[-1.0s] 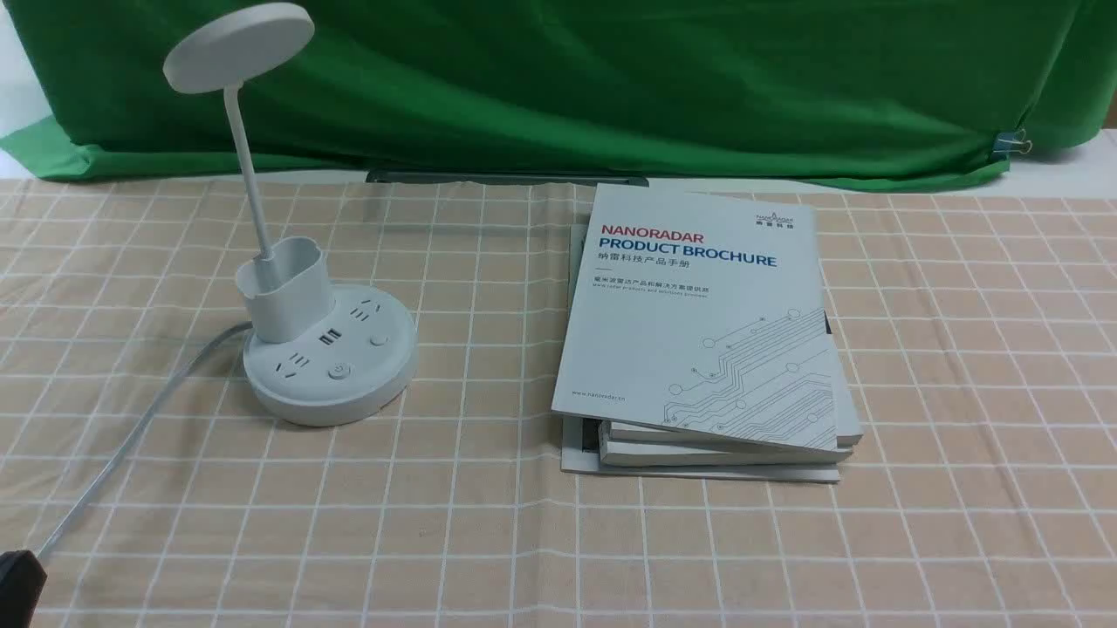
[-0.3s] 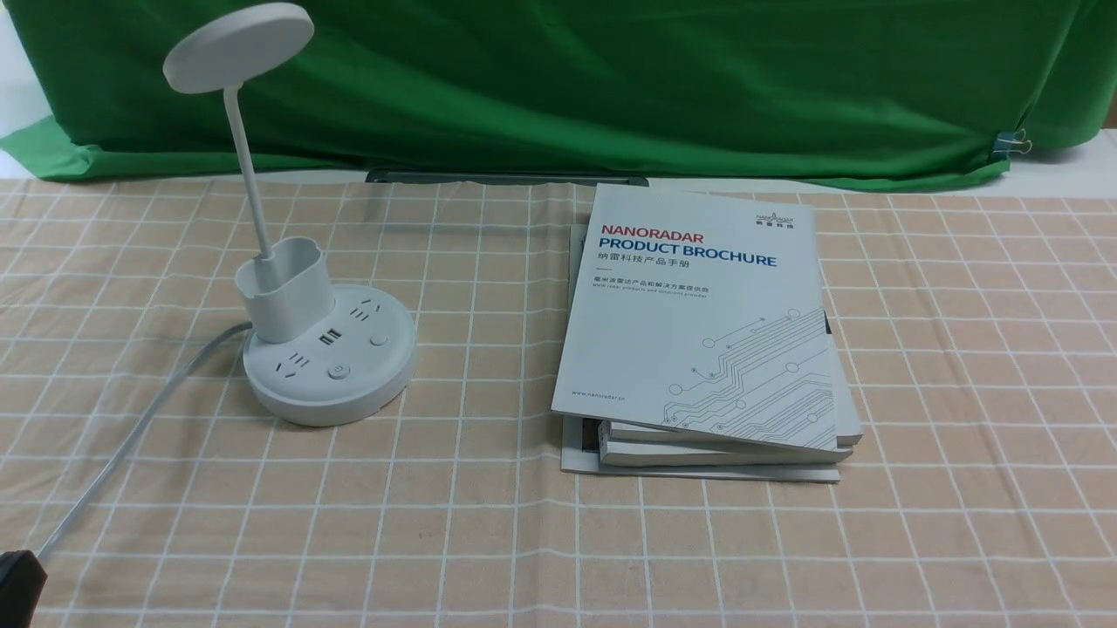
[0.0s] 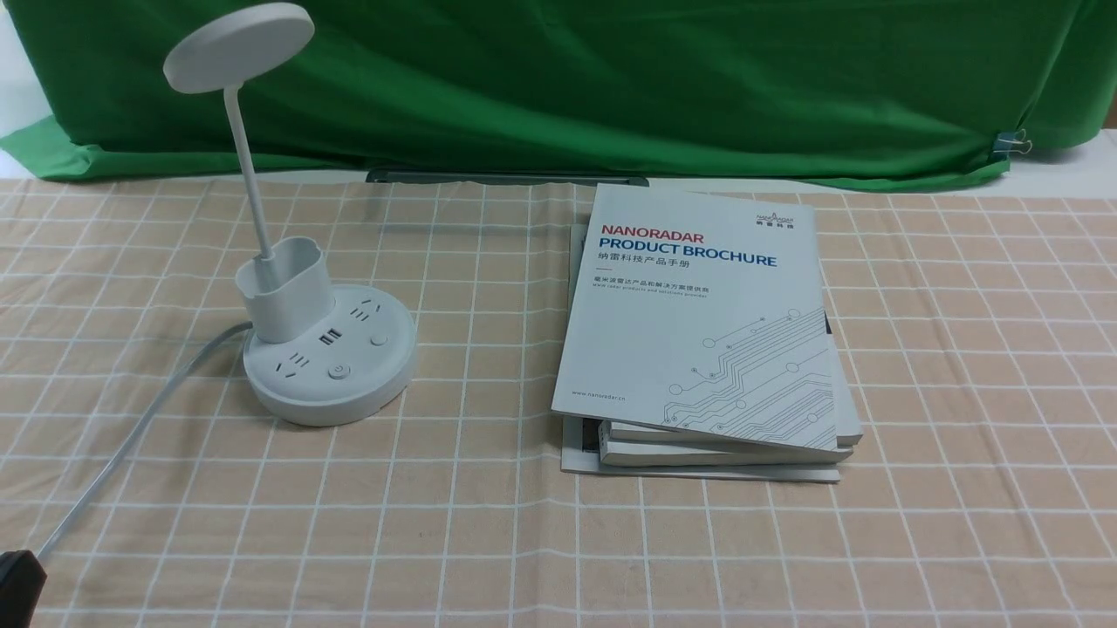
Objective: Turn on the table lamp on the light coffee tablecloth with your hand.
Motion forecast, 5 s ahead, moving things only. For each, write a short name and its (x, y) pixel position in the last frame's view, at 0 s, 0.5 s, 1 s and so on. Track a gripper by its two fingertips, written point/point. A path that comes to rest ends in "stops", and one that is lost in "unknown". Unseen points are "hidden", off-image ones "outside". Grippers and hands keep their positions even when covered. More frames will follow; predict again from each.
robot's left gripper: (35, 564)/(37, 564) (31, 560)/(33, 560) outside outside (159, 334)/(160, 334) (379, 350)/(379, 350) (408, 321)/(408, 321) (408, 323)/(408, 323) (405, 326)/(405, 326) (405, 316)/(405, 316) (411, 327)/(411, 327)

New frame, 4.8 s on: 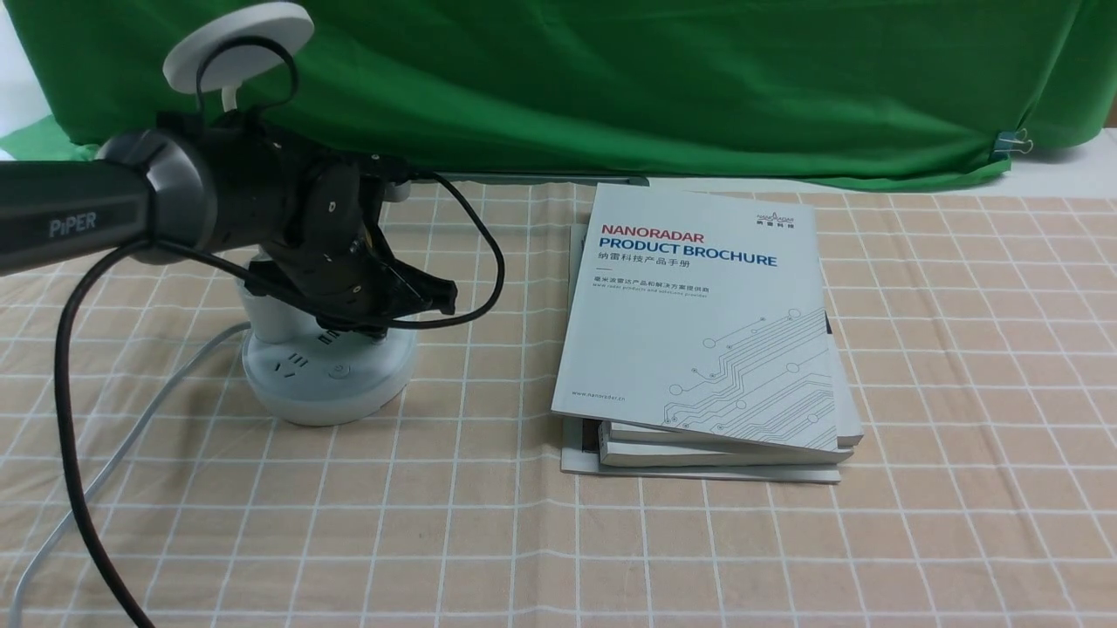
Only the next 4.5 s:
robot's left gripper: (406, 321)/(406, 321) (407, 310)/(407, 310) (449, 374)/(450, 374) (247, 259)/(248, 259) (31, 390)/(32, 390) (118, 478)/(119, 478) outside (52, 558)/(53, 558) stops

